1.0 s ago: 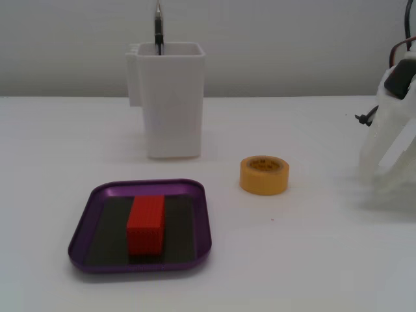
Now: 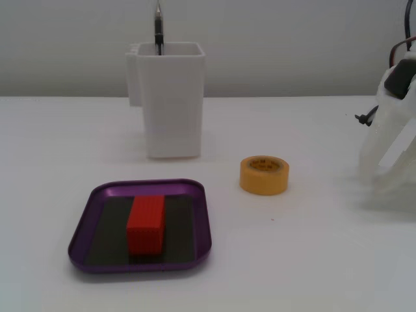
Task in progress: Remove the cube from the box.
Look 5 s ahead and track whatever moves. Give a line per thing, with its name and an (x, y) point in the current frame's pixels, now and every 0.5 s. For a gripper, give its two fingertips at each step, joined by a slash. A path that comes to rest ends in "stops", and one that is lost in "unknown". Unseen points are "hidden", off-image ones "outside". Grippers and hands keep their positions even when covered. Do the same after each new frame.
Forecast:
red rectangular block: (146, 225) (146, 225) (146, 225) (146, 225) (146, 225) (145, 224) (150, 196) (192, 100) (290, 143) (303, 205) (295, 221)
white robot gripper: (365, 183)/(378, 191) (352, 159)/(363, 169) (335, 75)/(348, 95) (225, 102)/(277, 125) (140, 197)/(202, 210) (108, 227)/(166, 239) (126, 202)/(168, 211) (165, 109)/(213, 109) (260, 158)/(311, 148) (276, 220)/(323, 210) (269, 206)/(319, 196)

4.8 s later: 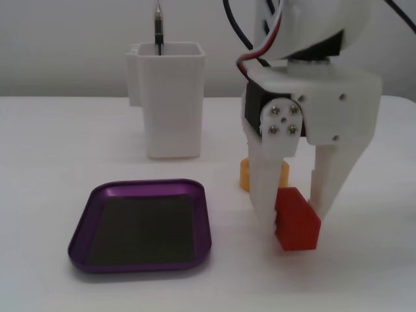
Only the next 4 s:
red rectangular block: (296, 219) (294, 225) (291, 231) (289, 235) stops
white robot gripper: (270, 235)/(316, 225) (267, 163)/(324, 153) (263, 91)/(333, 81) (297, 53)/(364, 54) (361, 77)/(407, 102) (331, 140)/(371, 165) (341, 172)/(379, 191) (363, 183)/(375, 192) (361, 183)/(373, 192)

